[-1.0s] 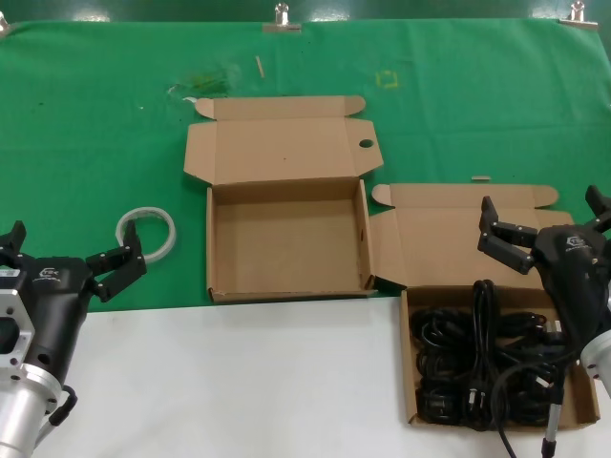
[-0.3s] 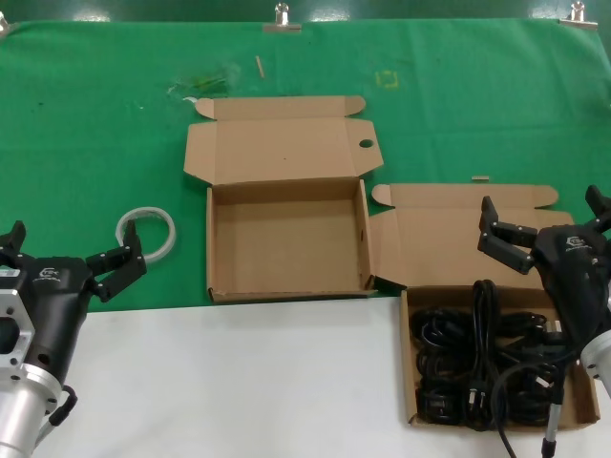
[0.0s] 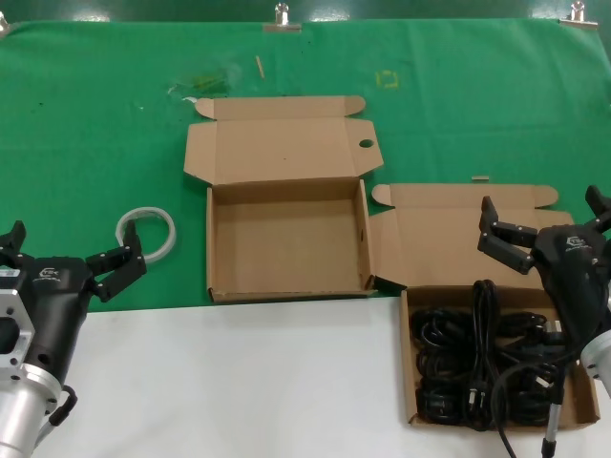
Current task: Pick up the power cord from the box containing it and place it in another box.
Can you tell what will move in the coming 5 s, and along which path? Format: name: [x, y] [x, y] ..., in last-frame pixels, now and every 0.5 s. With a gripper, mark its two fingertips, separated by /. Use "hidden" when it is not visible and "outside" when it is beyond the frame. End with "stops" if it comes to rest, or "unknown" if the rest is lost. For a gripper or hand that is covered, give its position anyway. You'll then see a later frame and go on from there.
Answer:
bundled black power cord: [481, 355] [481, 355] [481, 355] [481, 355] [481, 355] [481, 355] [481, 355] [481, 354] [484, 348] [477, 298] [408, 197]
robot's left gripper: [28, 212]/[136, 217] [28, 212]/[136, 217] [28, 212]/[136, 217] [35, 209]/[131, 214] [47, 205]/[124, 209] [52, 204]/[120, 207] [84, 199]/[93, 200] stops
robot's right gripper: [487, 203]/[587, 192] [487, 203]/[587, 192] [480, 191]/[582, 177] [394, 207]/[495, 185] [423, 283]/[519, 284] [451, 330]/[545, 343] [464, 320]/[537, 330] [465, 315]/[502, 320] [479, 305]/[497, 308] [484, 250]/[502, 252] [374, 137]/[391, 134]

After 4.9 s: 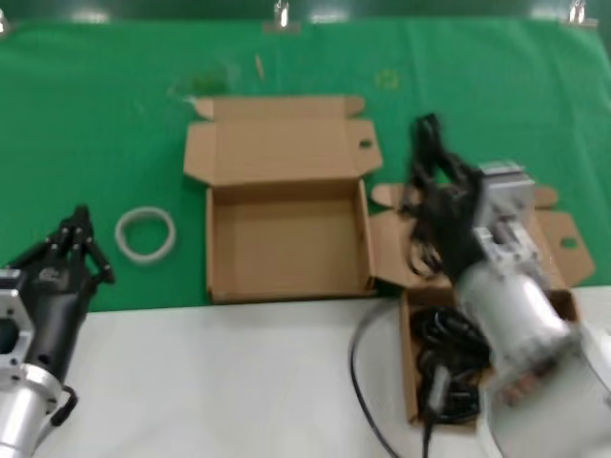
bundled black power cord: [430, 198] [321, 195] [302, 220] [287, 240] stops
robot's left gripper: [85, 199]/[91, 200] [85, 199]/[91, 200] [85, 199]/[91, 200] [85, 199]/[91, 200] [85, 199]/[91, 200] [85, 199]/[92, 200] [79, 200]/[97, 201] [60, 202]/[113, 204] [40, 207]/[128, 211] [30, 212]/[135, 216] [28, 212]/[136, 217]
robot's right gripper: [407, 150]/[425, 148] [297, 163]/[311, 158] [274, 206]/[286, 198] [264, 218]/[281, 204] [242, 140]/[283, 101] [283, 111]/[364, 51] [301, 130]/[392, 71] [337, 142]/[432, 93] [386, 156]/[484, 120] [442, 179]/[542, 157] [480, 201]/[580, 187]

